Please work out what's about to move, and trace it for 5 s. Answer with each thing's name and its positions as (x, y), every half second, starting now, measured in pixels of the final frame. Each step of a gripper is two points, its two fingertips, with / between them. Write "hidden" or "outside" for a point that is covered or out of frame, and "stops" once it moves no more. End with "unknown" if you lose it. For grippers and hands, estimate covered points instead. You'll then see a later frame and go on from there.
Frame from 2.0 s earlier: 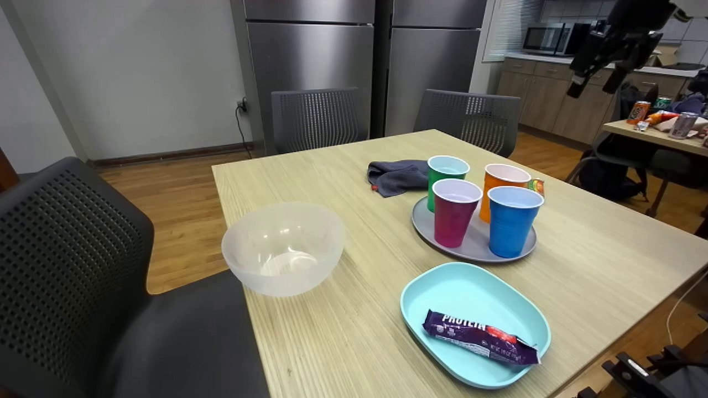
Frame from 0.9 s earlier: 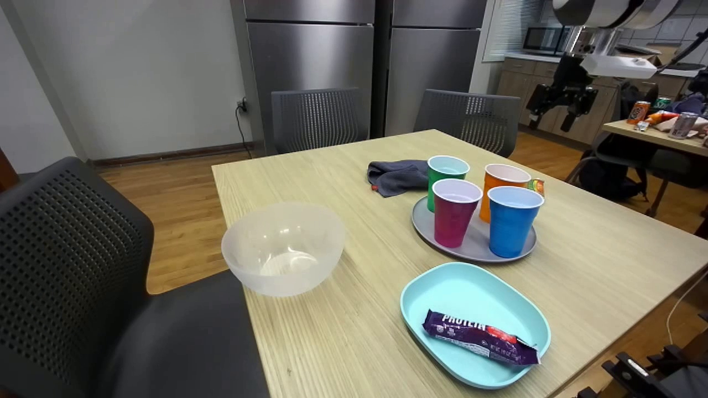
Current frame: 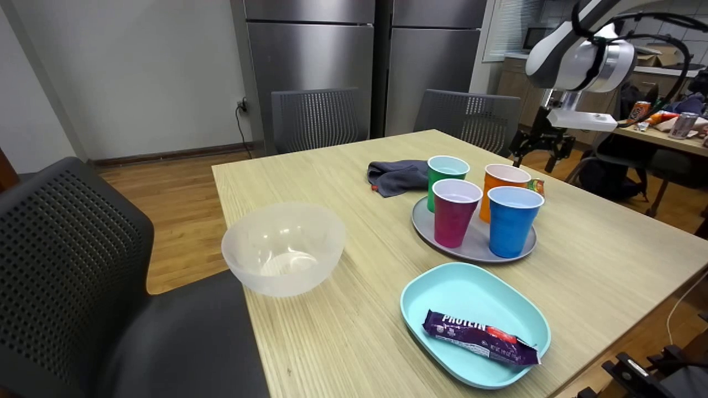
orange and green granola bar: (535, 188) (535, 188) (538, 186) (540, 185) (544, 180) (560, 157) (570, 137) (568, 125) (559, 128) (549, 143) (545, 167)
gripper: (547, 171)/(517, 170) (552, 187)/(522, 186) (551, 190)/(522, 188) (540, 192)/(526, 192) (547, 181)/(534, 180) (561, 162)/(549, 162) (578, 136)/(567, 138) (575, 123)/(565, 126) (557, 124)/(550, 129) (545, 142)/(541, 148) (540, 163)/(539, 172)

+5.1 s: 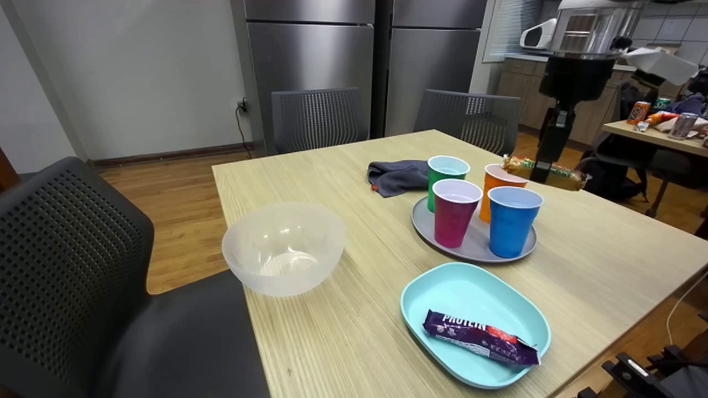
orange and green granola bar: (544, 174) (538, 203) (530, 227) (515, 254) (505, 273) (498, 287) (492, 298) (490, 301) (488, 305) stops
gripper: (537, 171)/(538, 180) (530, 200)/(533, 211) (520, 223)/(524, 236) (503, 245)/(508, 260) (495, 277)/(500, 294) (489, 284)/(495, 301) (487, 275)/(498, 304) (492, 256)/(506, 292) (509, 227)/(526, 264) (520, 181)/(526, 213) (544, 150)/(533, 173)

